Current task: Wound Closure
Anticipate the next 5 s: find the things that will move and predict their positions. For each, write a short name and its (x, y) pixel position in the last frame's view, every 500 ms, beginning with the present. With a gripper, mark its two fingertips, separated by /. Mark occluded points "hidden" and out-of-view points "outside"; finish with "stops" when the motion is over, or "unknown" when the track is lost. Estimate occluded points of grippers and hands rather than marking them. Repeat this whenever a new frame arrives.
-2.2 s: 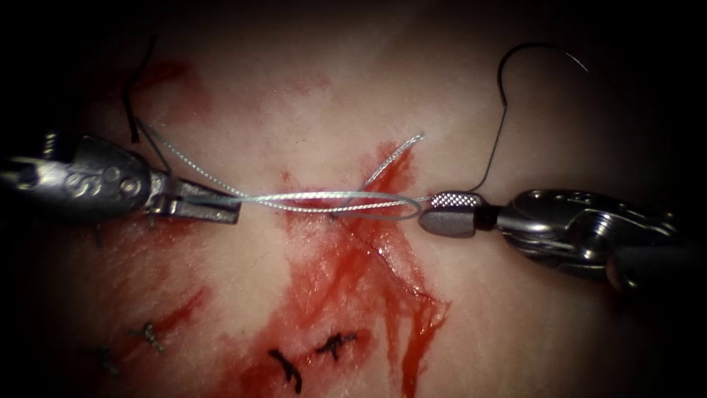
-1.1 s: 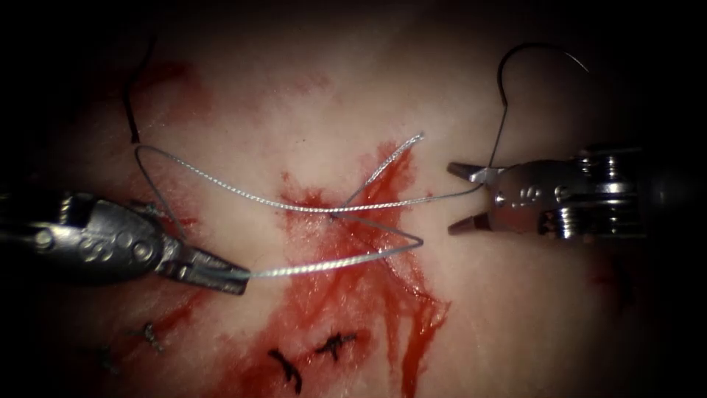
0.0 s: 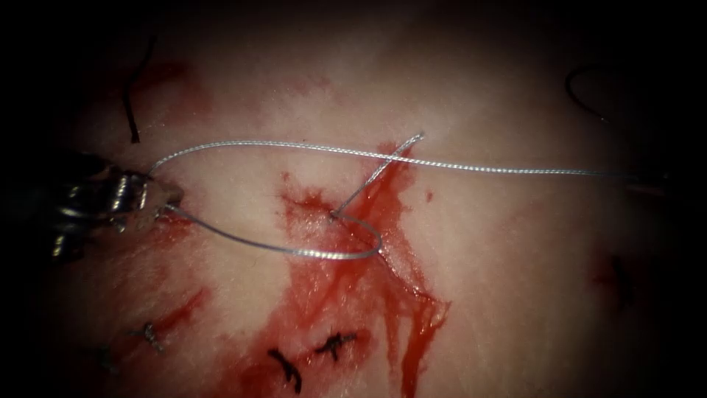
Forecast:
curved suture needle: (583, 91) (616, 116) (610, 115) stops
grey braided suture thread: (353, 186) (378, 161) (408, 199) (418, 197) (425, 175) (413, 177) (399, 174) (395, 166) stops
left gripper: (180, 191)/(176, 202) (215, 99)/(215, 111) (322, 152)/(316, 167) (352, 138)/(346, 154) (392, 86)/(388, 105) (372, 133)/(371, 146) (355, 173)/(355, 185) (356, 184)/(355, 196) (352, 157)/(355, 169) (349, 149)/(349, 163) (347, 145)/(346, 159)
right gripper: (627, 177)/(627, 188) (661, 218)/(661, 229) (631, 243)/(631, 263) (516, 174)/(515, 182) (419, 199)/(415, 209) (357, 182)/(352, 192) (353, 139)/(347, 148) (374, 134)/(370, 142) (349, 165)/(346, 172) stops

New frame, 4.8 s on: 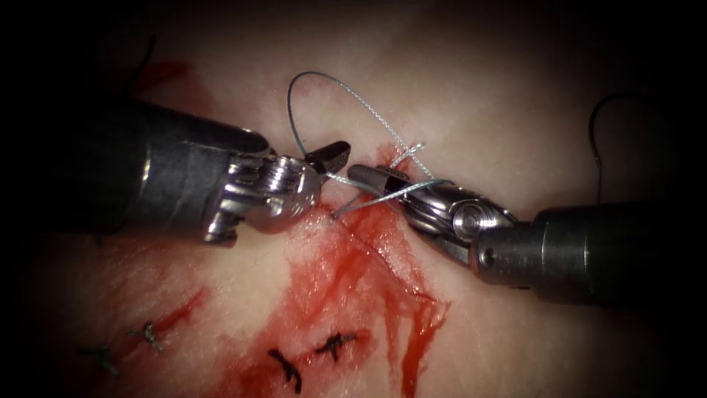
curved suture needle: (610, 115) (610, 115) (610, 115) (610, 115) (610, 115) (608, 114) (606, 113) (605, 130) (607, 145) (607, 153) (605, 153)
grey braided suture thread: (392, 161) (392, 162) (392, 163) (390, 162) (386, 157) (381, 152) (375, 147) (380, 149) (381, 140) (382, 130) (384, 127)
short grey suture tail: (391, 166) (390, 167) (389, 168) (387, 165) (383, 154) (375, 157) (365, 171) (339, 218) (304, 246) (281, 256) (279, 257)
left gripper: (347, 145)/(346, 159) (348, 144)/(347, 159) (349, 144)/(347, 159) (345, 140)/(343, 155) (333, 129)/(332, 145) (303, 89)/(303, 103) (262, 29)/(262, 40) outside outside outside outside
right gripper: (351, 169)/(348, 176) (355, 166)/(351, 173) (358, 163)/(355, 170) (363, 162)/(360, 170) (371, 165)/(368, 173) (372, 177)/(369, 185) (369, 194)/(366, 203) (340, 235)/(337, 245) (311, 253)/(309, 263) (293, 256)/(291, 266) (291, 256)/(289, 267)

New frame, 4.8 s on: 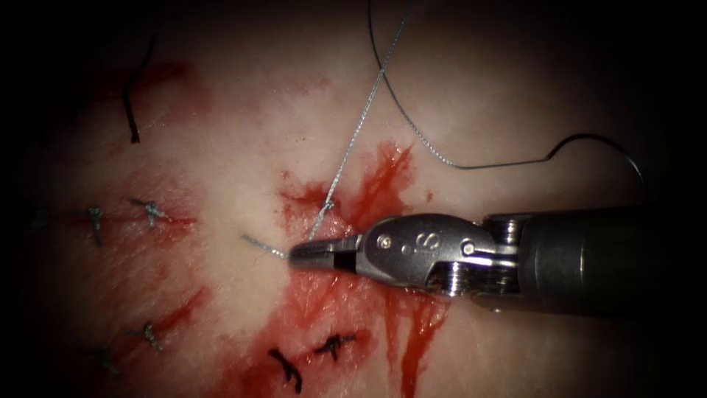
grey braided suture thread: (384, 127) (384, 127) (388, 132) (391, 137) (370, 134) (372, 126) (375, 122) stops
short grey suture tail: (278, 252) (281, 264) (313, 253) (345, 241) (343, 261) (341, 269) stops
left gripper: outside outside outside (328, 17)/(330, 30) (270, 11)/(272, 26) outside outside outside outside outside outside
right gripper: (291, 251)/(289, 261) (291, 264)/(289, 275) (323, 244)/(320, 284) (356, 223)/(350, 293) (480, 186)/(471, 246) (416, 173)/(397, 212) (351, 154)/(327, 186) (324, 149)/(299, 181) (303, 149)/(278, 181) (283, 149)/(257, 180) (283, 148)/(258, 179)

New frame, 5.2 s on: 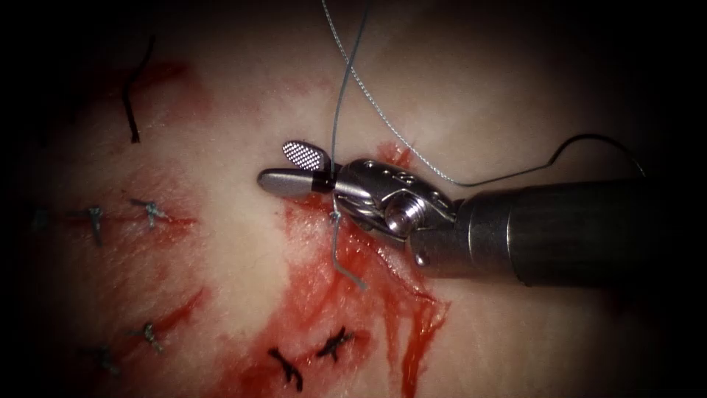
grey braided suture thread: (378, 122) (368, 121) (359, 120) (349, 119) (369, 129) (380, 135) stops
short grey suture tail: (341, 270) (342, 270) (344, 270) (345, 270) (345, 270) (345, 270) (345, 270) (347, 269) (348, 210) (348, 167) (355, 160)
left gripper: outside outside outside (209, 42)/(207, 74) (159, 67)/(149, 152) (337, 241)/(330, 267) (376, 260)/(365, 293) (376, 269)/(369, 287) (375, 195)/(372, 208) (372, 143)/(371, 156) (380, 135)/(380, 149)
right gripper: (283, 147)/(258, 178) (340, 131)/(320, 163) (397, 115)/(381, 147) (454, 98)/(443, 132) (468, 98)/(459, 132) (507, 88)/(502, 122) (494, 98)/(487, 135) (494, 100)/(486, 137) (468, 125)/(460, 164) (407, 185)/(395, 229) (356, 188)/(337, 232)

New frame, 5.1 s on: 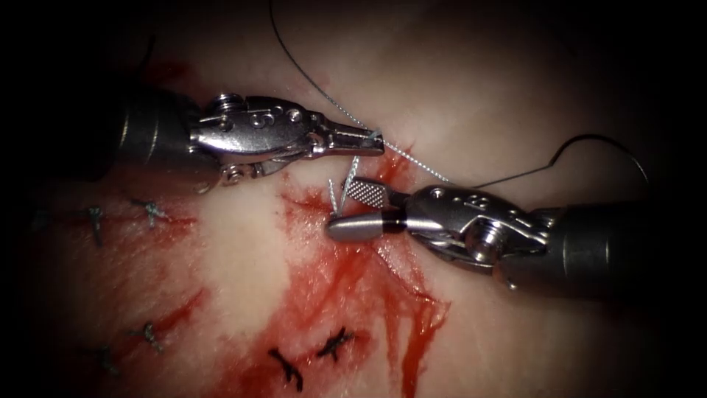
short grey suture tail: (357, 160) (358, 161) (359, 161) (360, 159) (297, 118) (256, 144) (236, 189) (222, 184) (219, 157) stops
left gripper: (382, 136)/(382, 150) (386, 139)/(384, 154) (386, 139)/(386, 154) (387, 139)/(387, 154) (322, 99)/(322, 114) (271, 99)/(269, 153) (244, 113)/(228, 210) (240, 87)/(209, 193) (251, 41)/(210, 146) (264, 13)/(231, 103) (300, 22)/(308, 87)
right gripper: (346, 186)/(326, 229) (309, 169)/(293, 210) (295, 166)/(271, 205) (278, 170)/(270, 185) (308, 160)/(292, 195) (385, 126)/(370, 171) (474, 78)/(468, 120) (525, 54)/(524, 94) (549, 48)/(550, 87) (571, 52)/(575, 90) (613, 75)/(617, 112)

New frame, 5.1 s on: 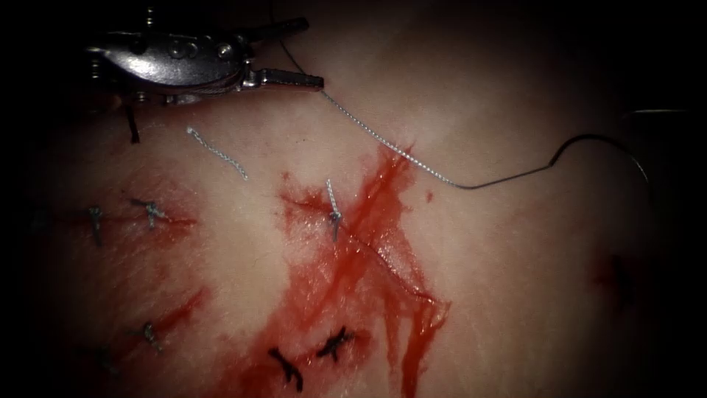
curved suture needle: (608, 153) (609, 155) (609, 157) (611, 164) (619, 181) (621, 137) (523, 127) (457, 142) (421, 147) (400, 160) (394, 170)
grey braided suture thread: (380, 135) (383, 132) (383, 134) (396, 126) (433, 99) hidden (513, 17) (471, 26) (451, 32) (434, 37) (431, 42)
left gripper: (307, 24)/(324, 84) (328, 67)/(334, 109) (328, 67)/(334, 111) (327, 67)/(333, 109) (324, 66)/(330, 104) (316, 77)/(329, 102) (326, 106)/(333, 119) (357, 142)/(365, 158) (377, 166)/(381, 177) (392, 192)/(395, 198) (400, 206)/(403, 211)
right gripper: (621, 80)/(625, 116) (596, 111)/(600, 157) (570, 121)/(577, 176) (553, 137)/(563, 180) (561, 142)/(563, 156) (591, 74)/(591, 83) (494, 52)/(496, 64) (446, 67)/(442, 81) (420, 69)/(415, 83) (401, 73)/(395, 90) (395, 81)/(390, 99)

